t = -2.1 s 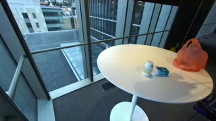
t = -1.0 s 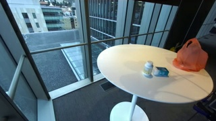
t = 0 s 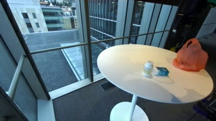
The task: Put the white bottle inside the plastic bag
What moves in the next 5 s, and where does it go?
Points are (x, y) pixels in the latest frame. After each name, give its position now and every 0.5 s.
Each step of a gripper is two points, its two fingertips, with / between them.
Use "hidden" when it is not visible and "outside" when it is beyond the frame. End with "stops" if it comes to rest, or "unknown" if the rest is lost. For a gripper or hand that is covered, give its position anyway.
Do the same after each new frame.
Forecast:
white bottle: (148, 69) (148, 69) (148, 69) (148, 69) (148, 69) (148, 69) (147, 68) (153, 57) (165, 46) (174, 38) (184, 36)
gripper: (184, 36)/(174, 37) (176, 39)/(166, 41) (173, 43)/(163, 44) (164, 51)/(155, 54) (158, 59)/(150, 61) (154, 62)/(147, 64) (152, 62)/(148, 64) (157, 52)/(153, 54) (170, 42)/(165, 42) (180, 34)/(175, 34) (190, 29)/(185, 29)

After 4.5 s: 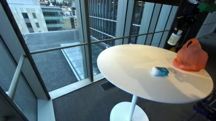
white bottle: (175, 38) (184, 35) (194, 33) (201, 32) (204, 35) (206, 37) (210, 39) (213, 40) (211, 41) (205, 43) (199, 46)
gripper: (180, 34)/(175, 34) (191, 29)/(185, 28) (202, 27)/(195, 26) (211, 27)/(204, 27) (214, 31)/(206, 30) (214, 33)/(207, 32) outside/(211, 34) outside outside/(212, 35) (212, 38)/(205, 38) (205, 42)/(198, 42)

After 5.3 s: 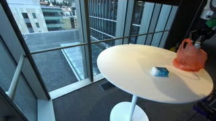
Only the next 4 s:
white bottle: (195, 49) (191, 54) (187, 59) (186, 63) (185, 65) stops
orange plastic bag: (190, 57) (189, 59) (188, 62) stops
gripper: (200, 45)/(193, 45) (195, 51)/(189, 51) (191, 56)/(185, 57) (190, 60)/(185, 60) (194, 58)/(182, 59) (192, 57)/(181, 58) (186, 55)/(175, 56) (181, 53)/(171, 54) (192, 47)/(181, 48)

